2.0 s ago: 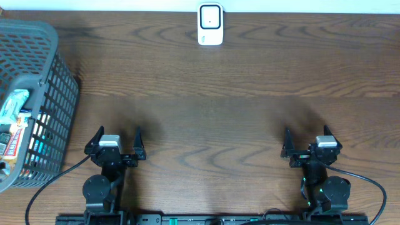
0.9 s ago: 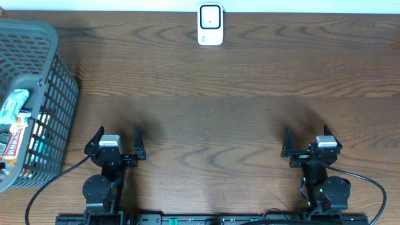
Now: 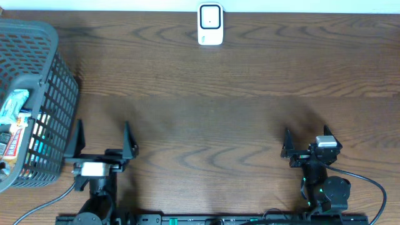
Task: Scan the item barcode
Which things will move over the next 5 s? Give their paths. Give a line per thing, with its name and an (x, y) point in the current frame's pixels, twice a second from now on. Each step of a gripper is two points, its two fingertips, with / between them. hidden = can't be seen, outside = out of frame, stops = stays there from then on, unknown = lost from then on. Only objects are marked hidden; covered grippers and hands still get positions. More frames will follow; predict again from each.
yellow snack bag: (14, 142) (14, 142) (14, 142) (14, 142) (14, 142) (14, 142) (14, 142) (12, 123) (11, 99) (27, 72) (112, 76)
robot's left gripper: (79, 120)/(122, 121) (72, 61)/(118, 67) (22, 37)/(69, 26) outside outside/(11, 110) (11, 131)/(45, 122) (13, 144)/(46, 135) (20, 138)/(22, 137) outside outside (108, 6)/(110, 5)

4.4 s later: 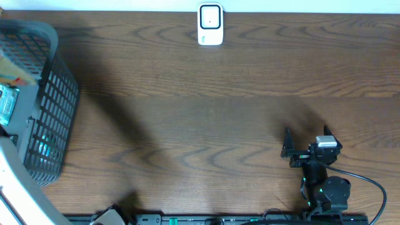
yellow snack bag: (10, 71) (95, 75) (180, 80) (226, 90) (237, 98) stops
small teal tissue pack: (44, 147) (44, 147) (44, 147) (44, 147) (44, 147) (44, 147) (44, 147) (45, 144) (46, 144) (42, 138) hidden
robot's left gripper: outside (78, 2)/(79, 1) (193, 49)/(194, 49) (227, 85)/(243, 82) (168, 34)/(188, 30) outside (7, 132)/(26, 114) (39, 148)/(59, 129) (41, 154)/(62, 136) (51, 147)/(54, 145) outside

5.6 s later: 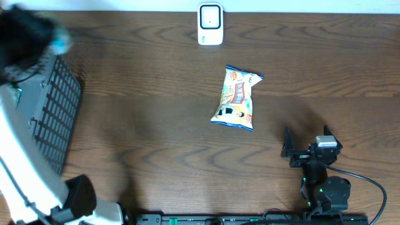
small teal tissue pack: (60, 41) (157, 55) (197, 82) (211, 89) stops
robot's left gripper: (57, 28)/(60, 24) (174, 51)/(177, 50) (191, 79)/(203, 78) (160, 55)/(175, 53) outside outside/(4, 81) outside/(12, 93) outside/(16, 97) outside/(11, 96) (8, 111)/(10, 111) outside

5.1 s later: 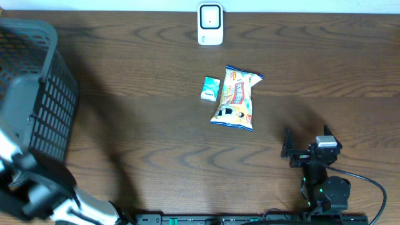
light teal wipes pouch: hidden (66, 22) (114, 47) (166, 73) (191, 85) stops
small orange tissue pack: hidden hidden hidden (3, 173) (3, 173) hidden (3, 173) hidden hidden hidden (9, 26)
robot's left gripper: outside (67, 21)/(69, 20) (177, 53)/(179, 53) (184, 77)/(199, 76) (95, 35)/(120, 27) outside outside/(1, 137) outside (6, 171)/(8, 165) outside (5, 42)/(7, 40)

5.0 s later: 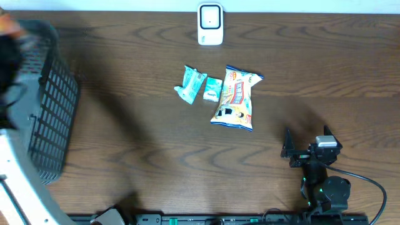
small orange tissue pack: (9, 26) (81, 52) (153, 79) (165, 85) stops
robot's left gripper: (19, 37)/(21, 35) (157, 44)/(159, 44) (166, 70)/(186, 72) (51, 37)/(88, 30) outside outside outside/(4, 122) outside/(12, 131) outside/(13, 129) (3, 149)/(10, 135) outside

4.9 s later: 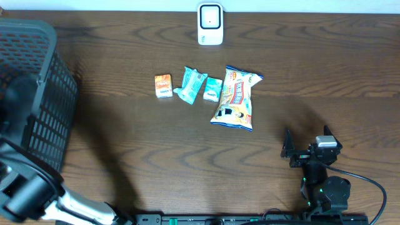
dark green box with round label: hidden hidden (107, 15) (138, 71) (151, 101) (152, 105) stops
robot's left gripper: outside outside (85, 27)/(97, 17) (143, 78)/(159, 73) (135, 98)/(157, 94) (85, 74)/(115, 60) (67, 68)/(95, 48) stops
robot's right gripper: (287, 128)/(322, 126) (287, 128)/(322, 126) (287, 128)/(322, 126) (287, 128)/(322, 126) (287, 128)/(322, 126) (287, 128)/(322, 126) (287, 128)/(322, 126) (292, 123)/(328, 121) (332, 122)/(383, 124) (272, 47)/(309, 26) (240, 43)/(265, 27)

